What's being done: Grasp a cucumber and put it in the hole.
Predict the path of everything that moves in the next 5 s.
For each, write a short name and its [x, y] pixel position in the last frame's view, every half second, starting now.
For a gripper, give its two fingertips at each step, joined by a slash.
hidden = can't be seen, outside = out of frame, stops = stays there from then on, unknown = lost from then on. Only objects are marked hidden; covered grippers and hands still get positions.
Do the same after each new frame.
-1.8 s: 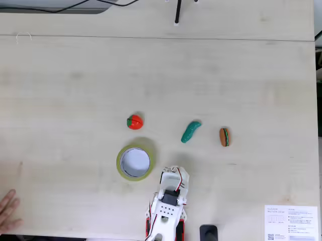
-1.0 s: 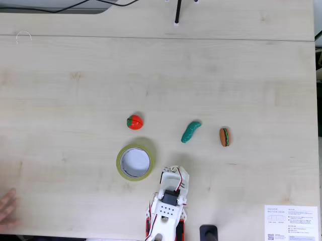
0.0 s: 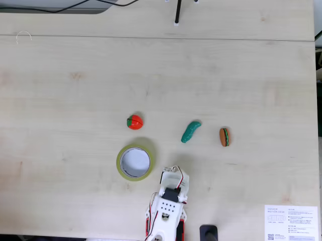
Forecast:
gripper: [181, 173]/[179, 172] [184, 165]/[179, 163] [188, 152]/[175, 147] [191, 141]/[176, 132] [192, 136]/[179, 124] [196, 140]/[185, 129] [194, 141]/[183, 130] [194, 138]/[185, 130] [192, 142]/[189, 139] [192, 142]/[189, 139] [190, 138]/[187, 135]

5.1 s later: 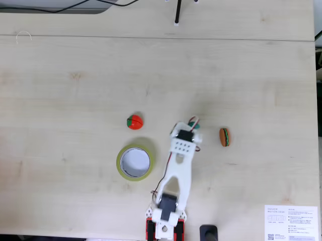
green toy cucumber: [189, 134] [168, 141] [149, 149] [137, 156] [135, 162] [134, 163] stops
gripper: [188, 137]/[184, 135] [166, 144]/[161, 142] [150, 151]/[146, 150] [139, 157]/[134, 158] [140, 160]/[126, 161] [140, 160]/[116, 163] [145, 154]/[124, 154] [165, 152]/[150, 147] [171, 161]/[159, 156] [173, 167]/[168, 164] [174, 168]/[174, 168]

